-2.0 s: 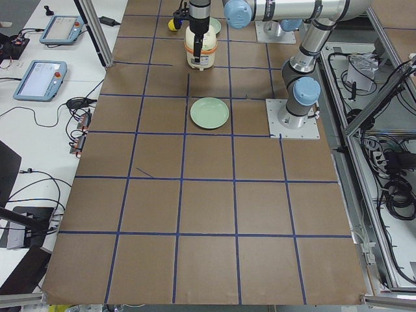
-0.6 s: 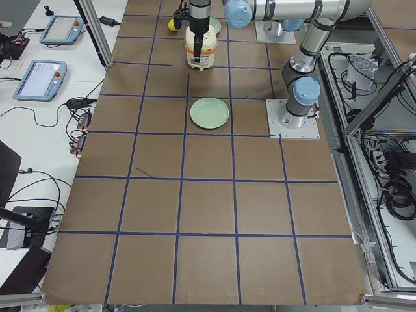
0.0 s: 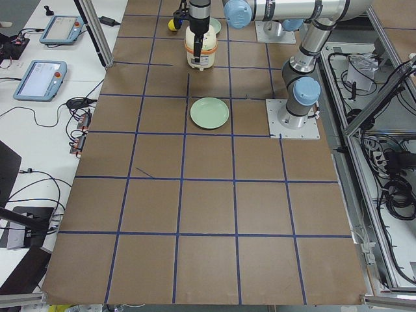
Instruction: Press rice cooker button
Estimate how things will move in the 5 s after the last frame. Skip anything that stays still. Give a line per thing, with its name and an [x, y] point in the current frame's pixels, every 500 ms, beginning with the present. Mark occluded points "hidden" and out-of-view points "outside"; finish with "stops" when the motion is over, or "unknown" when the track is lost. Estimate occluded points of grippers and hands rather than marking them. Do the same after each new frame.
white rice cooker lid: [201, 35] [201, 35] [201, 35] [201, 35] [201, 35] [201, 34] [201, 30] [201, 27] stops

